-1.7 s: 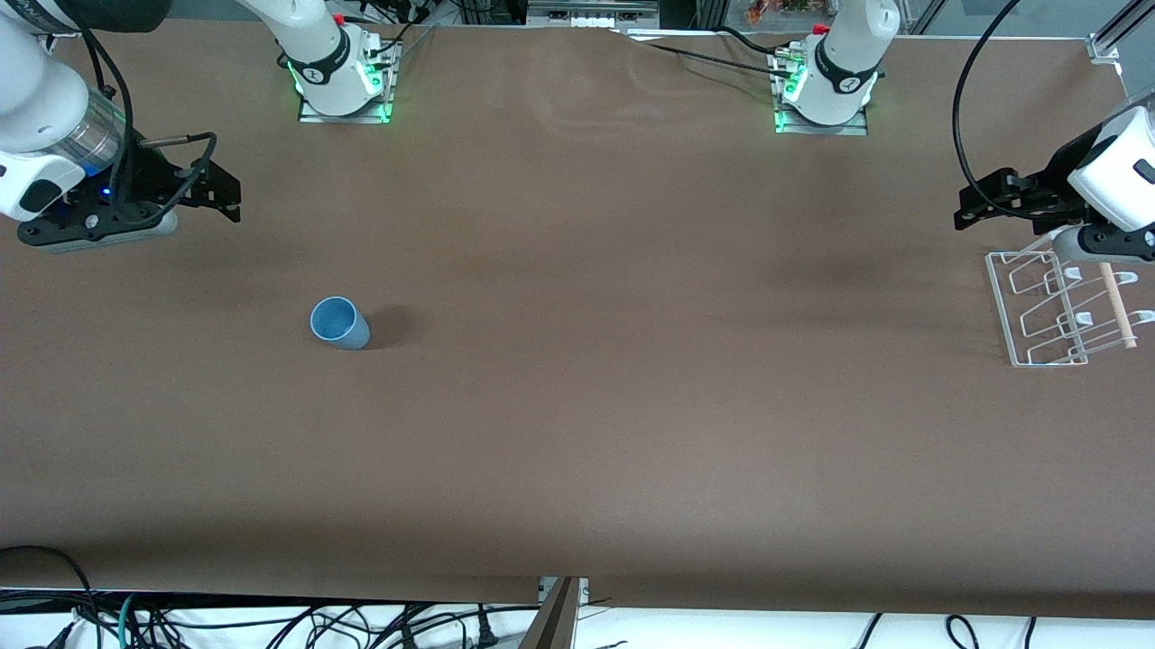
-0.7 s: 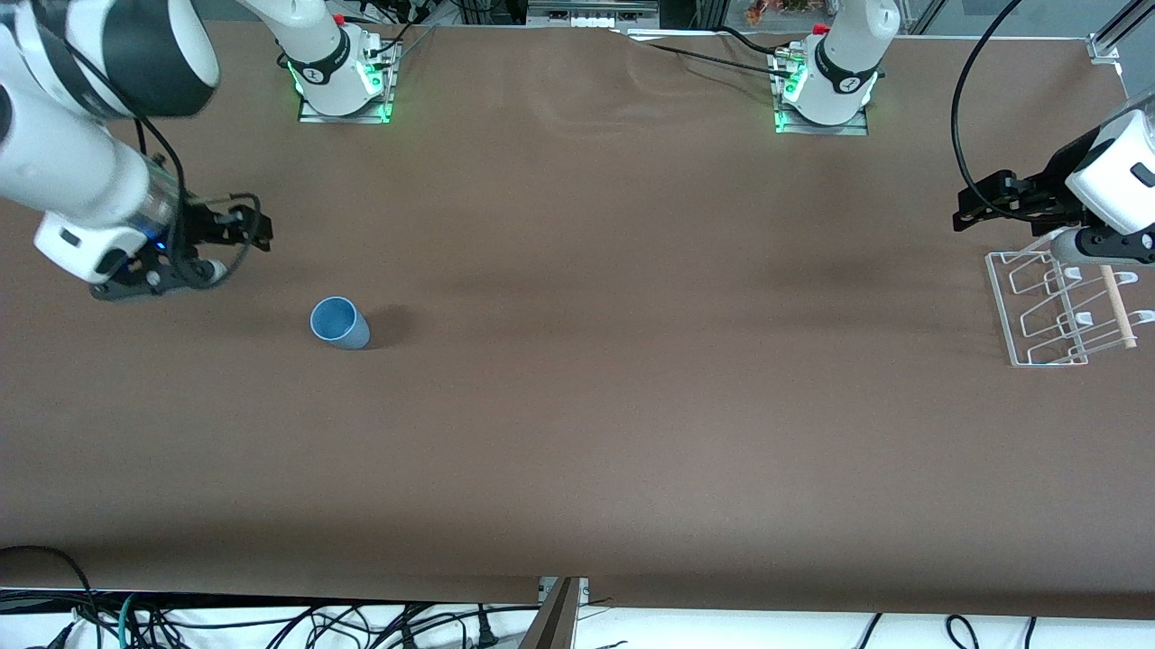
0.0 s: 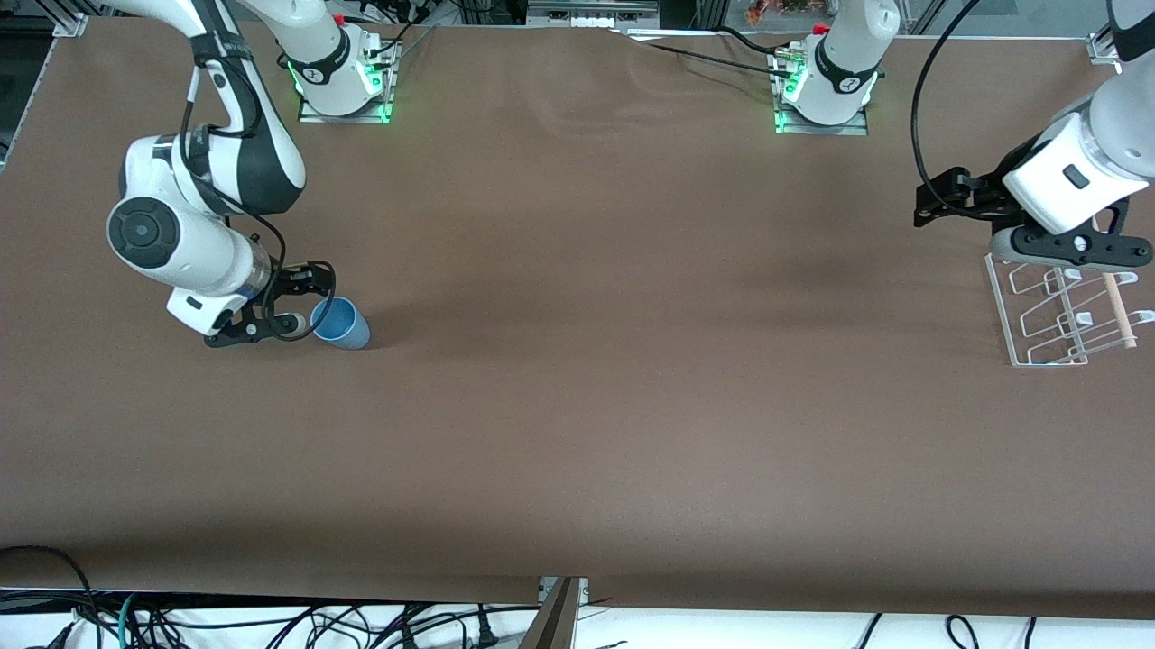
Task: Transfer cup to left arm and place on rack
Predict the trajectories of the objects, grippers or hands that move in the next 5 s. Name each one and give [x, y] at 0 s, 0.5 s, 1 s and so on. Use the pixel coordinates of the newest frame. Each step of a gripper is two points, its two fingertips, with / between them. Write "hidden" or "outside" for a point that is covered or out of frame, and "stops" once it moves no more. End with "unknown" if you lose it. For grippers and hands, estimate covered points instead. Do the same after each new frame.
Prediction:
blue plastic cup: [339, 323] [339, 323] [339, 323] [387, 303] [444, 280] [565, 246] [625, 233] [646, 242] stops
robot's left gripper: [919, 219]/[991, 227] [875, 218]/[939, 233] [855, 224]/[909, 257] [837, 227]/[878, 276] [814, 250]/[833, 311] [792, 266]/[798, 328] [756, 271]/[754, 332] [722, 243]/[714, 304] [705, 228]/[699, 292] [681, 221]/[680, 287] [668, 214]/[668, 280]
robot's right gripper: [268, 301]/[321, 291] [284, 315]/[334, 306] [296, 319]/[326, 313] [318, 312]/[321, 312] [401, 282]/[404, 282] [544, 235]/[547, 236] [611, 211]/[613, 214] [638, 215]/[639, 219] stops

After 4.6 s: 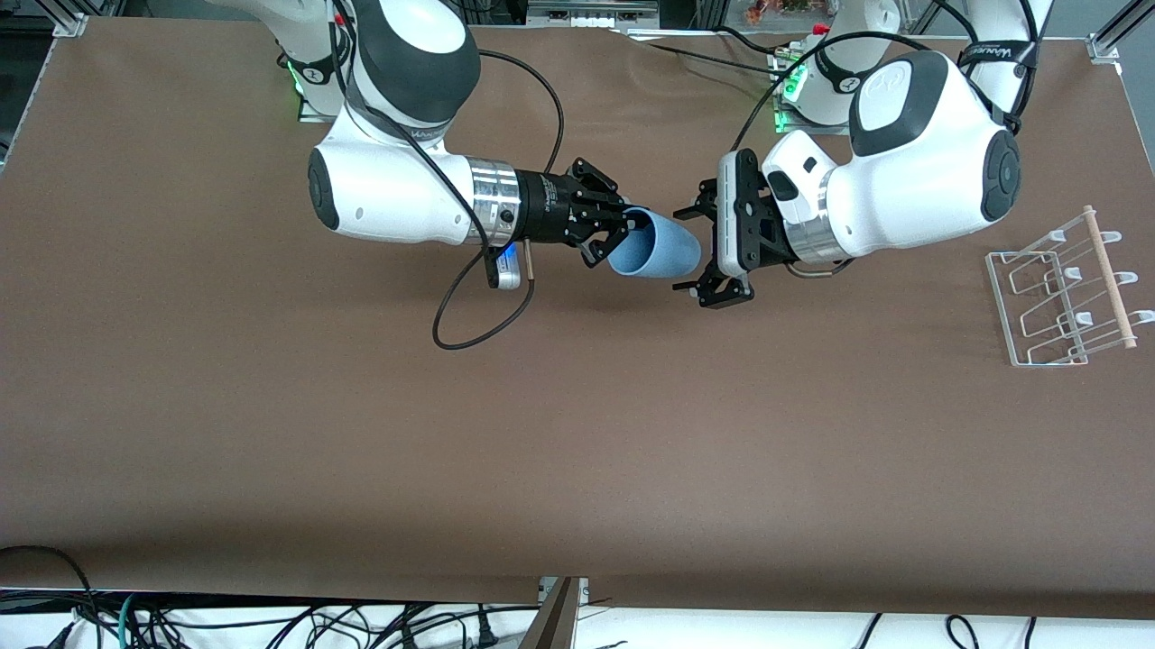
blue plastic cup: [653, 243] [653, 243] [653, 246] [653, 249] [689, 256] [780, 271] [887, 284] [998, 298] [1108, 311] [1143, 314] [1134, 313]
robot's left gripper: [677, 220]/[678, 286] [668, 215]/[668, 281] [666, 224]/[666, 283] [661, 232]/[662, 282] [678, 237]/[679, 286] [771, 249]/[772, 298] [929, 261]/[935, 309] [1109, 258]/[1119, 308] outside outside outside
robot's right gripper: [646, 216]/[647, 220] [647, 216]/[647, 220] [646, 218]/[647, 221] [642, 206]/[649, 236] [623, 199]/[636, 261] [527, 196]/[551, 257] [342, 164]/[380, 205] [258, 166]/[308, 182] [208, 212]/[273, 207] [197, 229]/[265, 218] [187, 229]/[257, 218]

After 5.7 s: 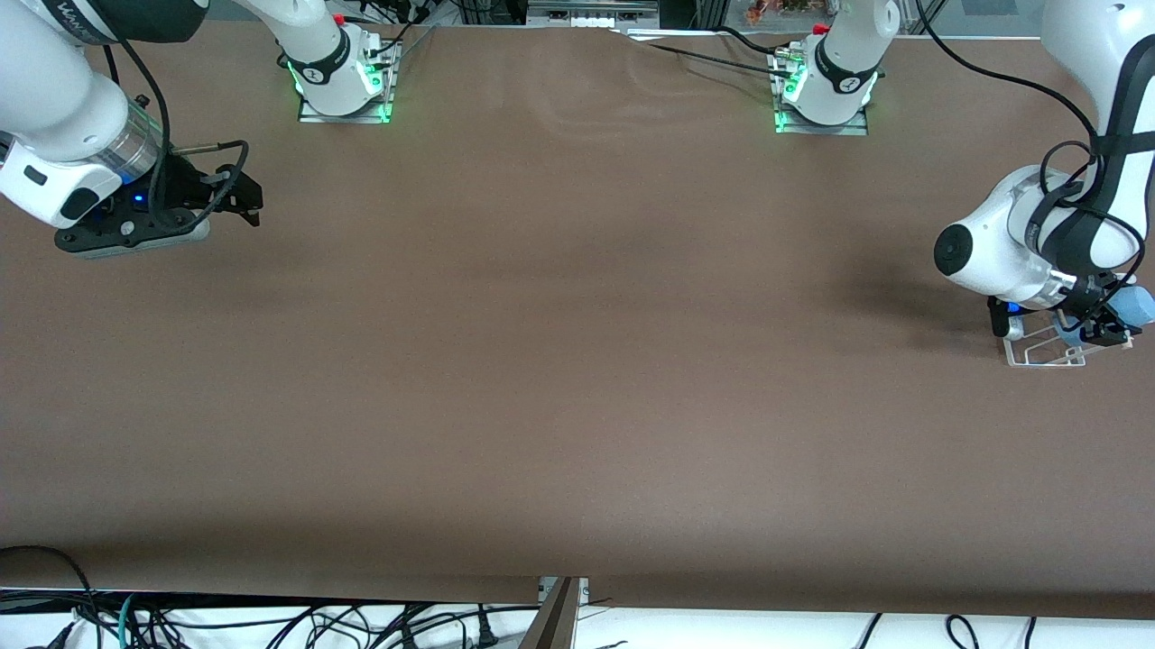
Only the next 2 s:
blue plastic cup: [1123, 310] [1058, 326] [1049, 328] stops
robot's left gripper: [1132, 291]/[1141, 330] [1137, 282]/outside [1121, 259]/outside [1069, 238]/[1150, 261] [1025, 227]/[1096, 239]

